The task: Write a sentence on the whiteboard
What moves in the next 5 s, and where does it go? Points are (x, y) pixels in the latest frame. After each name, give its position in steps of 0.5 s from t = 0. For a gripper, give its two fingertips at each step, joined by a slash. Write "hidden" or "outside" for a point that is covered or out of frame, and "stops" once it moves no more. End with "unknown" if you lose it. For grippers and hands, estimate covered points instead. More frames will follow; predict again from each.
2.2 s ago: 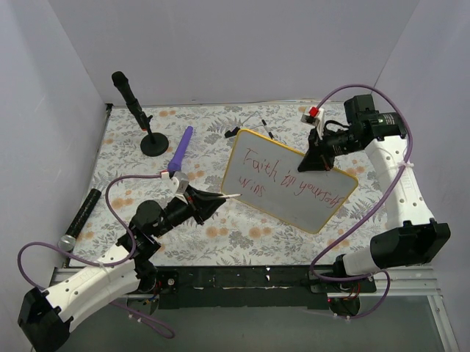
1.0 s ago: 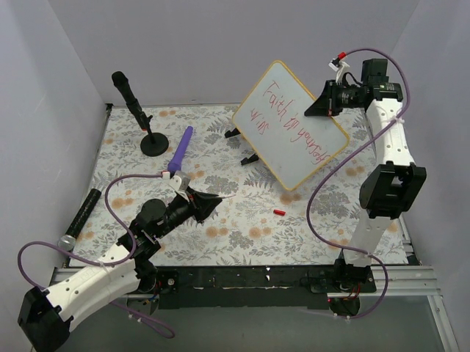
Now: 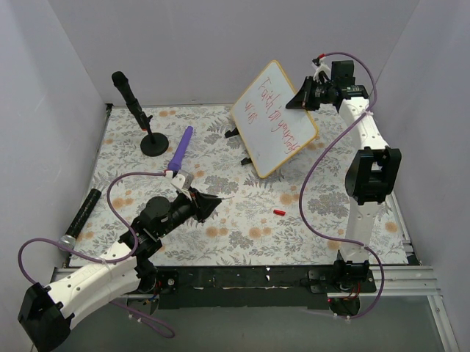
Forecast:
white marker pen: (217, 199) (217, 198) (217, 197) (218, 196) (217, 196) (218, 195) (218, 195) (220, 197) (220, 201) (219, 205) (219, 208)
robot's right gripper: (288, 106)/(288, 106) (283, 108)/(283, 109) (280, 107)/(283, 108) (275, 106)/(286, 108) (282, 105)/(296, 107) (291, 101)/(306, 103) (308, 102)/(324, 104) (325, 110)/(345, 106) (318, 152)/(333, 132) (294, 202)/(297, 180) (285, 216)/(285, 194)

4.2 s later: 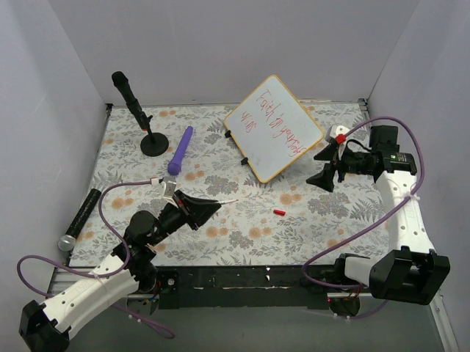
white marker pen: (220, 203) (219, 206) (219, 209) (219, 212) (221, 213) (226, 214) (233, 220) (235, 228) stops
red marker cap: (279, 213) (279, 213) (279, 213) (279, 213) (276, 213) (272, 214) (270, 219) (268, 222) (266, 223) stops
robot's left gripper: (219, 202)/(220, 203) (219, 207)/(219, 208) (218, 209)/(219, 209) (217, 210)/(218, 210) (219, 210)/(220, 211) (227, 212)/(228, 212) (233, 219)/(234, 219) (235, 228)/(236, 228) (235, 228)/(236, 228) (238, 225)/(239, 225) (239, 226)/(240, 226)
robot's right gripper: (306, 179)/(313, 158) (287, 214)/(288, 192) (282, 219)/(281, 202) (280, 217)/(281, 210) (279, 212)/(279, 210) (273, 214)/(273, 212) (273, 220)/(273, 218) (269, 222)/(268, 219) (267, 224)/(267, 221) stops

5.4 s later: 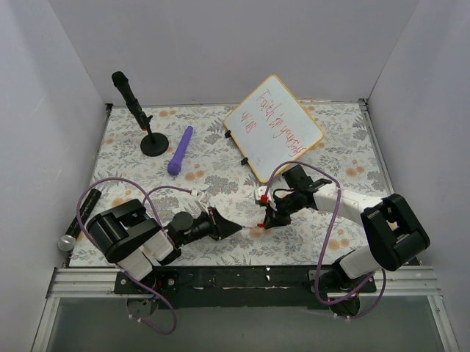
white marker pen: (239, 227) (241, 226) (242, 226) (245, 225) (248, 226) (249, 226) (248, 224) (252, 225) (258, 226) (256, 214) (258, 209)
red marker cap: (263, 225) (263, 226) (262, 226) (263, 226) (267, 227) (267, 226) (267, 225) (271, 227) (277, 228) (272, 218) (274, 211)
robot's left gripper: (240, 226)/(241, 226) (241, 225)/(242, 225) (242, 224)/(243, 225) (250, 225)/(251, 225) (255, 225)/(255, 225) (255, 225)/(256, 225) (254, 223)/(255, 224) (259, 226)/(260, 226) (266, 227)/(267, 227) (245, 205)/(253, 214) (220, 181)/(239, 190)
robot's right gripper: (264, 226)/(263, 224) (264, 227)/(263, 225) (263, 226)/(262, 224) (262, 227)/(262, 224) (266, 228)/(266, 226) (263, 230)/(262, 226) (263, 230)/(263, 229) (268, 234)/(268, 232) (274, 235)/(274, 233) (271, 218)/(271, 216) (279, 205)/(283, 187)

